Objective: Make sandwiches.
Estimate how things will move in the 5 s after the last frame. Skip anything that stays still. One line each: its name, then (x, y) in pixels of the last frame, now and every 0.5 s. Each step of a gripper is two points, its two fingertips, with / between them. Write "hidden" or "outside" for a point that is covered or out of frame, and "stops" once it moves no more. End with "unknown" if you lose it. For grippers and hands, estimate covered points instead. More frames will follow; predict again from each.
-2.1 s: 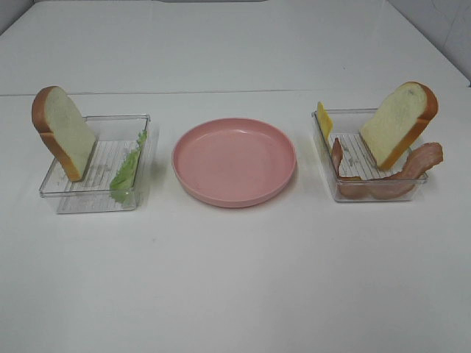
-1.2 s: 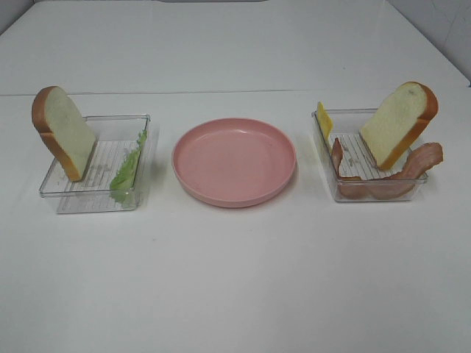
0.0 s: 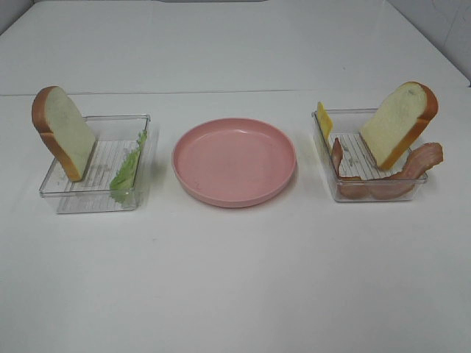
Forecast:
white bread slice: (64, 133) (64, 133) (64, 133) (64, 133) (64, 133) (64, 133) (56, 118) (89, 104) (180, 108) (252, 114) (250, 134)
left gripper: outside outside outside (0, 87)/(48, 80) (31, 108)/(87, 100) (45, 120)/(77, 116) (45, 101)/(60, 104) (79, 85)/(94, 88) (168, 90)/(183, 91) (239, 99)/(254, 97) (238, 117)/(251, 116)

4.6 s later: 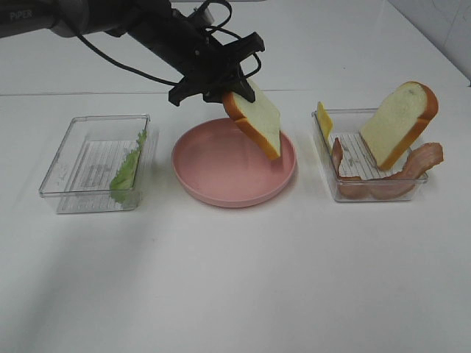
white bread slice: (252, 118) (250, 138) (240, 150) (232, 158) stops
green lettuce leaf: (128, 168) (128, 168) (128, 168) (128, 168) (128, 168) (128, 168) (128, 168) (129, 165) (131, 145) (134, 125) (174, 110)
left gripper: (238, 102)/(253, 101) (237, 121)/(251, 120) (209, 143)/(258, 127) (188, 120)/(250, 103) (134, 75)/(203, 65) (90, 55)/(163, 53) (97, 126)/(167, 128) (116, 152)/(176, 152) (125, 129)/(163, 130) (133, 107)/(150, 109) (176, 92)/(183, 93)

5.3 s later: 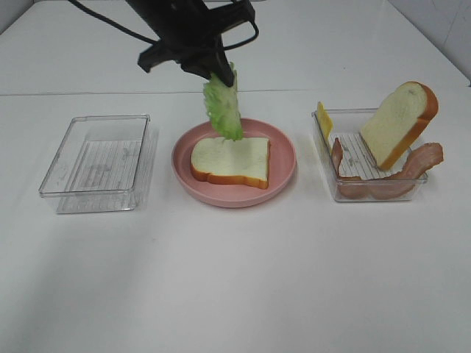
green lettuce leaf: (223, 103) (252, 125) (250, 140) (240, 149) (234, 154) (229, 158) stops
left gripper: (224, 85)/(231, 86) (254, 109)/(260, 110) (249, 123)/(255, 124) (228, 122)/(240, 123) (202, 103)/(230, 105) (176, 84)/(220, 87) (81, 76)/(140, 80) outside outside outside outside

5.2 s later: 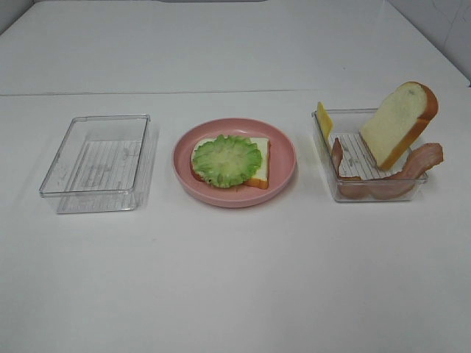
bacon strip: (406, 173) (406, 173) (406, 173) (406, 173) (406, 173) (406, 173) (406, 173) (406, 173) (405, 173) (398, 139) (390, 101)
right gripper: outside outside outside (438, 120)/(470, 131) (432, 112)/(470, 124) (418, 124)/(469, 137) (405, 151)/(458, 164) (413, 161)/(440, 168) (416, 161)/(423, 163) (402, 120)/(407, 122) (386, 74)/(390, 77)

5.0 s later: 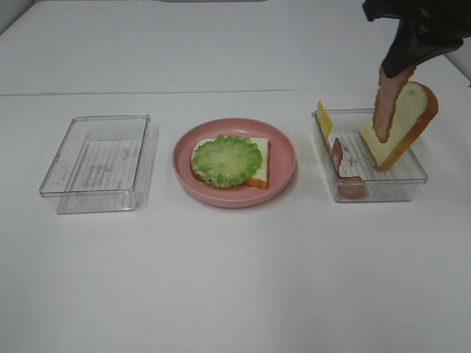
bacon strip: (390, 101) (302, 113) (249, 101) (212, 99) (195, 107) (210, 121) (228, 134) (234, 139) (240, 143) stops
right gripper: (386, 74)/(390, 77) (300, 87)/(304, 90) (244, 78)/(248, 80) (206, 76)/(210, 78) (188, 86)/(192, 89) (211, 106)/(215, 107) (240, 124)/(245, 124) (234, 128)/(263, 125) (246, 105)/(310, 98) (305, 42)/(380, 31) (341, 54)/(422, 42)

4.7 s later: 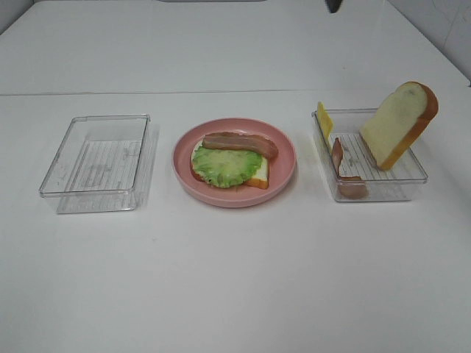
bacon strip: (346, 172) (346, 172) (346, 172) (346, 172) (346, 172) (350, 162) (329, 119) (251, 104) (188, 127) (177, 139) (206, 151)
right gripper: (333, 12)/(412, 0) (346, 89)/(426, 78) (308, 149)/(375, 141) (313, 163)/(358, 156) (333, 160)/(341, 156) (341, 147)/(346, 146) (328, 98)/(333, 97) (251, 80)/(255, 81) (183, 105)/(188, 106) (174, 119)/(178, 120) (219, 135)/(224, 133)

